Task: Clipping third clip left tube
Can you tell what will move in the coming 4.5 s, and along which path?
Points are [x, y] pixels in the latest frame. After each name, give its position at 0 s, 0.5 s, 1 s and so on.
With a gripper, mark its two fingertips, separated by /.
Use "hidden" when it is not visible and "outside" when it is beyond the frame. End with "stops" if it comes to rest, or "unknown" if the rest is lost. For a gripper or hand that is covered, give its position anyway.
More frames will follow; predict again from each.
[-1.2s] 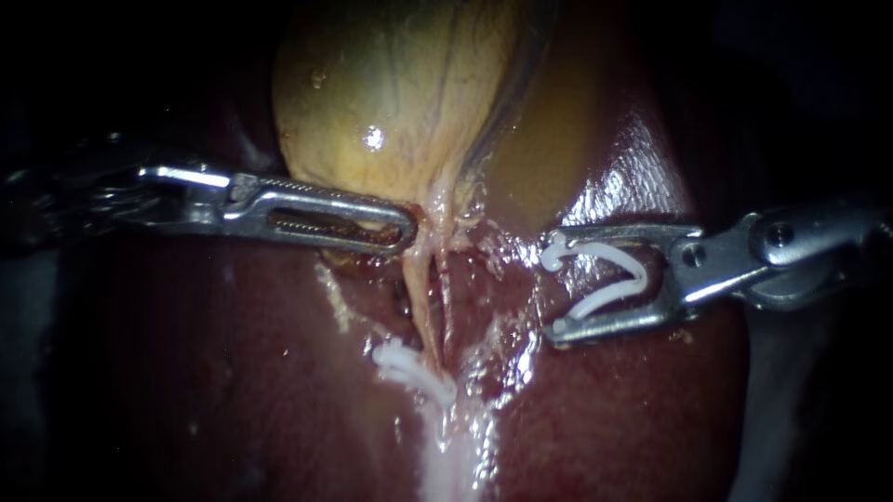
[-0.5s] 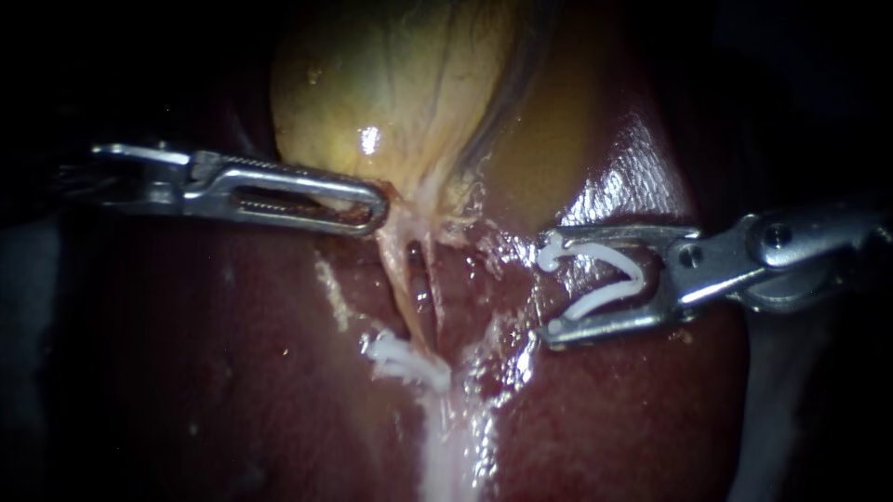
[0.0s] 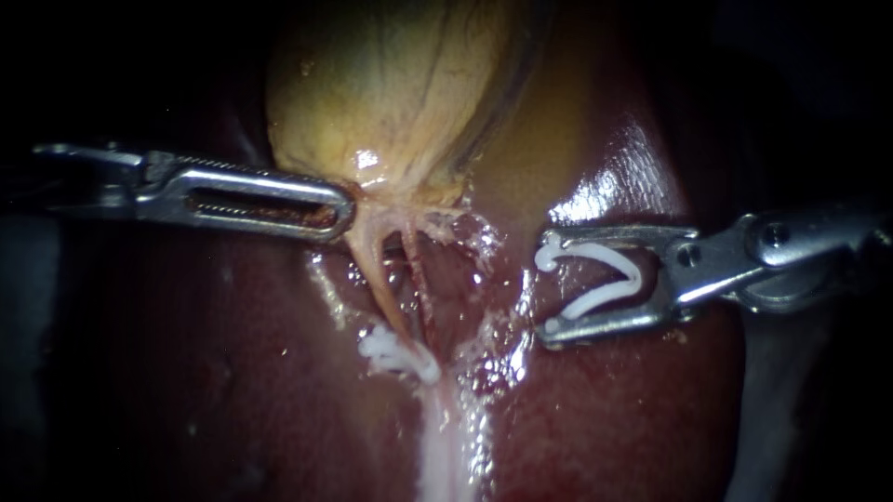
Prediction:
white surgical clip: [589, 283] [554, 290] [488, 299] [439, 306] [417, 305] [395, 304] [376, 299] [370, 282] [363, 283] [359, 283]
right gripper: [540, 238]/[541, 340] [506, 245]/[504, 347] [443, 254]/[434, 354] [400, 264]/[385, 360] [377, 266]/[365, 356] [355, 269]/[345, 351] [335, 268]/[328, 343] [328, 252]/[320, 322] [321, 261]/[313, 311] [317, 266]/[310, 304]

